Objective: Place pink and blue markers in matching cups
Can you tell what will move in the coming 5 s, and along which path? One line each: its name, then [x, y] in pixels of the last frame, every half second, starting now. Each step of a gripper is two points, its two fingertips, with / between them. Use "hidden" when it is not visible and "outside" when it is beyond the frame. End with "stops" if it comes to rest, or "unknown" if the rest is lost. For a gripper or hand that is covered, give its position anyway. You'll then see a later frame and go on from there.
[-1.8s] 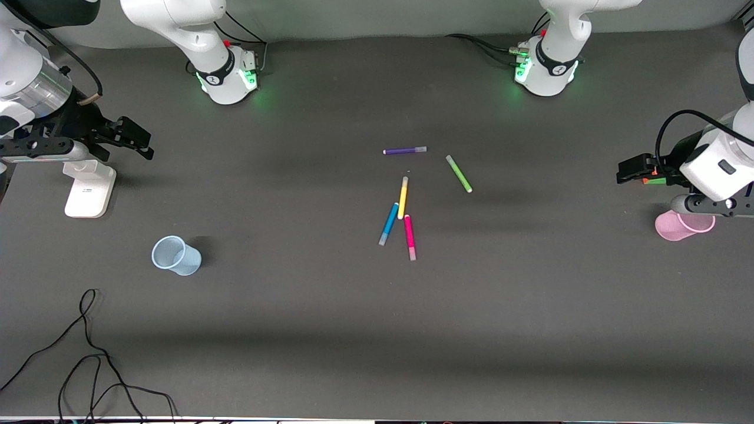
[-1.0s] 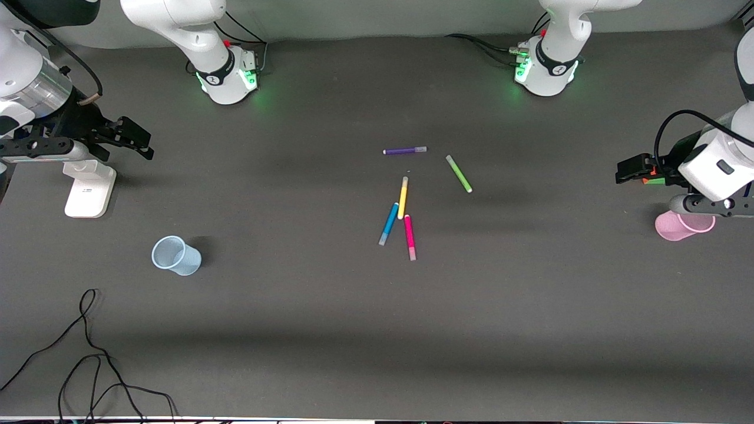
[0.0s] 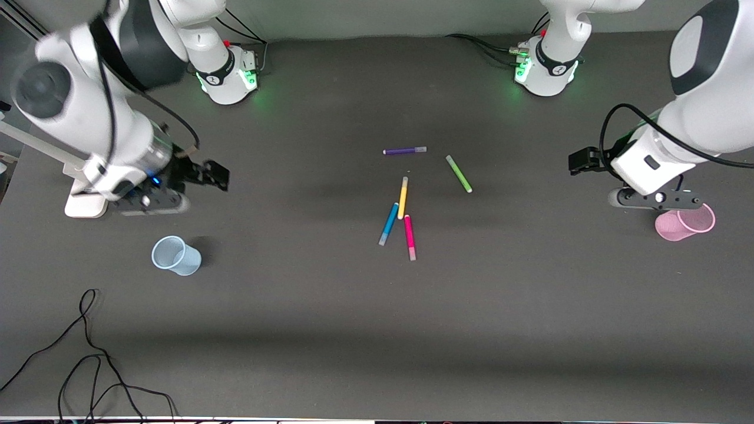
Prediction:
blue marker: [389, 224] [389, 224] [389, 224] [389, 224] [389, 224] [389, 224] [392, 224] [395, 225] [387, 223] [374, 224] [308, 246]
pink marker: [410, 237] [410, 237] [410, 237] [410, 237] [410, 237] [411, 237] [418, 241] [425, 245] stops
yellow marker: [403, 198] [403, 198] [403, 198] [403, 198] [403, 198] [405, 198] [423, 196] [440, 194] [448, 188] [455, 181] [455, 181]
robot's left gripper: [574, 171]/[620, 173] [575, 171]/[620, 172] [576, 171]/[621, 173] [577, 171]/[622, 173] [578, 172]/[623, 173] [578, 172]/[623, 173] [578, 172]/[623, 173] [578, 172]/[623, 173] [578, 172]/[623, 173] [543, 186]/[588, 195] [516, 208]/[554, 232]
robot's right gripper: [183, 188]/[223, 186] [204, 197]/[242, 194] [282, 214]/[316, 214] [326, 222]/[357, 227] [348, 223]/[374, 233] [372, 228]/[395, 239] [382, 231]/[393, 236] [386, 232]/[391, 235] [386, 234]/[391, 237] [369, 231]/[375, 233] [301, 254]/[307, 256]

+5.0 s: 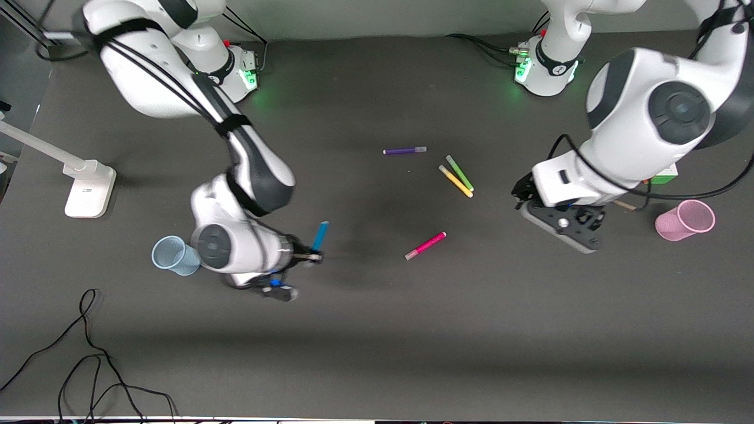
blue marker: [317, 244] [231, 262] [156, 272] [140, 264] [152, 257] [165, 254] [173, 255] stops
pink marker: [425, 245] [425, 245] [425, 245] [425, 245] [425, 245] [426, 246] [429, 249] [459, 249] [530, 245] [598, 241] [646, 236]
robot's left gripper: [520, 207]/[559, 230] [464, 226]/[491, 251] [448, 226]/[469, 254] [431, 228]/[447, 254] [426, 233]/[439, 257] [424, 235]/[436, 258] [428, 247]/[431, 253] [440, 252]/[443, 257] [511, 233]/[516, 238] [601, 225]/[609, 229] [676, 213]/[685, 217]
robot's right gripper: [310, 251]/[317, 253] [220, 273]/[228, 274] [140, 281]/[149, 279] [124, 268]/[133, 266] [142, 265]/[151, 263] [156, 256]/[163, 255] [148, 254]/[172, 251] [140, 251]/[176, 245] [110, 245]/[150, 235] [113, 226]/[153, 218] [102, 200]/[142, 194]

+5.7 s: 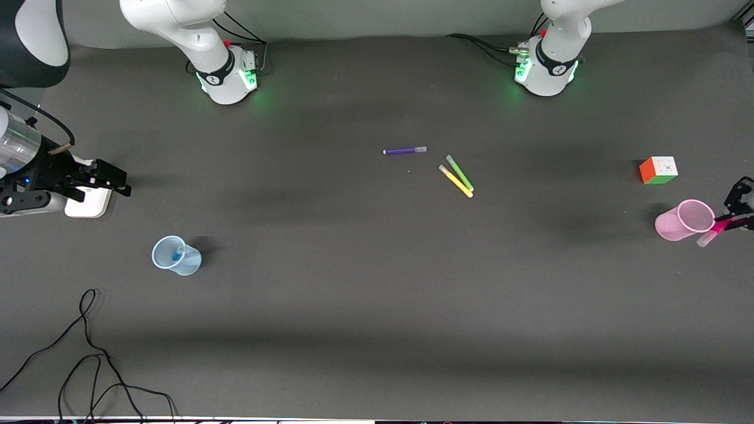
pink marker: [718, 230] [725, 215] [711, 215] [697, 210] [696, 211] [691, 214] [685, 219] stops
robot's left gripper: [718, 219]/[725, 226] [720, 209]/[724, 216] [700, 212]/[703, 218] [684, 206]/[686, 212] [682, 206]/[685, 212] [684, 197]/[696, 221] [686, 193]/[702, 225] [717, 190]/[740, 226] [712, 168]/[748, 203] [661, 172]/[707, 194] [603, 172]/[653, 185]

